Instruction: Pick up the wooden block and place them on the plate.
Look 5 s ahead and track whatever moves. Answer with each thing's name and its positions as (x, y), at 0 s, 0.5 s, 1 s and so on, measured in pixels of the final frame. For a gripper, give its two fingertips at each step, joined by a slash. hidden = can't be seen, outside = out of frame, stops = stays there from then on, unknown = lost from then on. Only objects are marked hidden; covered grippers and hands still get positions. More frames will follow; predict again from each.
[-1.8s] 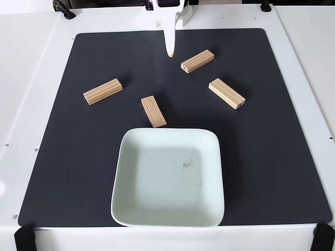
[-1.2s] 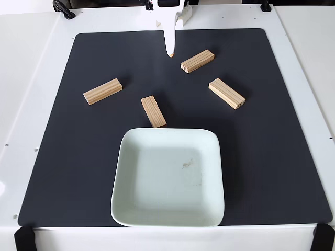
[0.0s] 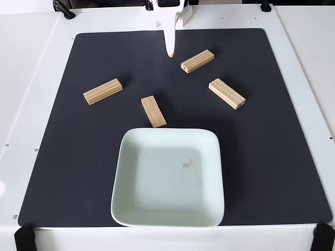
gripper: (171, 60)/(171, 60) (175, 43)/(175, 43) outside (196, 19)/(196, 19) (185, 38)/(185, 38) (185, 43)/(198, 48) (191, 56)/(204, 62) (191, 57)/(203, 63) (191, 61)/(202, 67) (193, 65)/(205, 72) (194, 65)/(199, 68)

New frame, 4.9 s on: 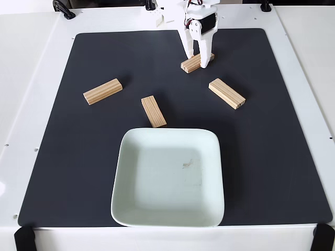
wooden block: (197, 61) (201, 58) (197, 34) (187, 54) (177, 111) (166, 162) (156, 176) (156, 179) (158, 187) (159, 193) (159, 193)
gripper: (194, 65)/(202, 70) (195, 64)/(199, 67) (190, 42)/(194, 40) (177, 43)/(178, 38) (168, 125)/(168, 127) (163, 164)/(163, 167) (149, 177)/(148, 180) (156, 177)/(155, 180) (156, 178)/(155, 189) (156, 160)/(155, 165) (158, 85)/(158, 85)

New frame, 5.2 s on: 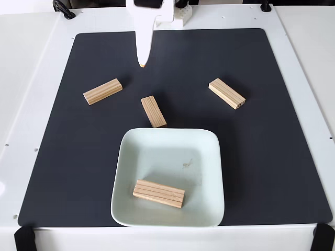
gripper: (142, 67)/(142, 67) (122, 44)/(122, 44) (121, 52)/(121, 52) (92, 37)/(93, 37) (90, 52)/(90, 52) (98, 74)/(103, 79) (98, 74)/(110, 87) (91, 85)/(102, 98) (97, 90)/(108, 104) (103, 91)/(112, 103) (106, 91)/(110, 95)

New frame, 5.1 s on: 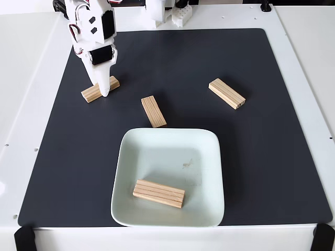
wooden block: (159, 193) (159, 193) (159, 193) (159, 193) (159, 193) (159, 193) (159, 192) (159, 186) stops
wooden block: (100, 89) (124, 43) (143, 70) (150, 138) (168, 165) (168, 173) (168, 183) (168, 202) stops
gripper: (106, 90)/(110, 94) (122, 48)/(123, 49) (140, 73)/(138, 69) (154, 152)/(151, 153) (176, 174)/(174, 175) (175, 182)/(174, 184) (170, 182)/(168, 185) (167, 182)/(158, 192) (161, 121)/(159, 121) (169, 79)/(169, 79) (216, 89)/(216, 89)

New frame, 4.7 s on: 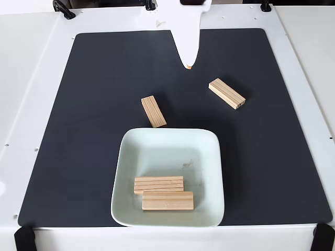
wooden block: (227, 94) (227, 94) (227, 94) (227, 94) (227, 94) (227, 94) (227, 94) (227, 94) (234, 87) (253, 71) (269, 45)
gripper: (189, 69)/(189, 69) (226, 96)/(227, 96) (214, 53)/(214, 53) (210, 76)/(226, 72) (213, 89)/(231, 84) (215, 92)/(232, 86) (214, 95)/(230, 90) (218, 101)/(235, 96) (218, 101)/(228, 98) (220, 95)/(227, 93) (304, 21)/(319, 12)

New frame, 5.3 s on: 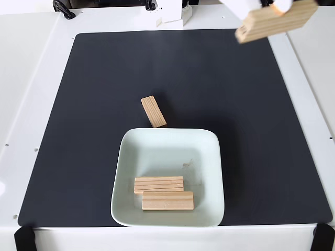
wooden block: (276, 21) (149, 137) (166, 160) (170, 163) (180, 206) (182, 209) stops
gripper: (259, 34)/(266, 22) (151, 136)/(149, 137) (165, 156)/(163, 159) (169, 160)/(168, 164) (169, 157)/(162, 183) (169, 141)/(168, 143) (151, 64)/(151, 65) (143, 49)/(143, 49) (154, 94)/(154, 94) (158, 95)/(157, 95) (155, 98)/(131, 103)

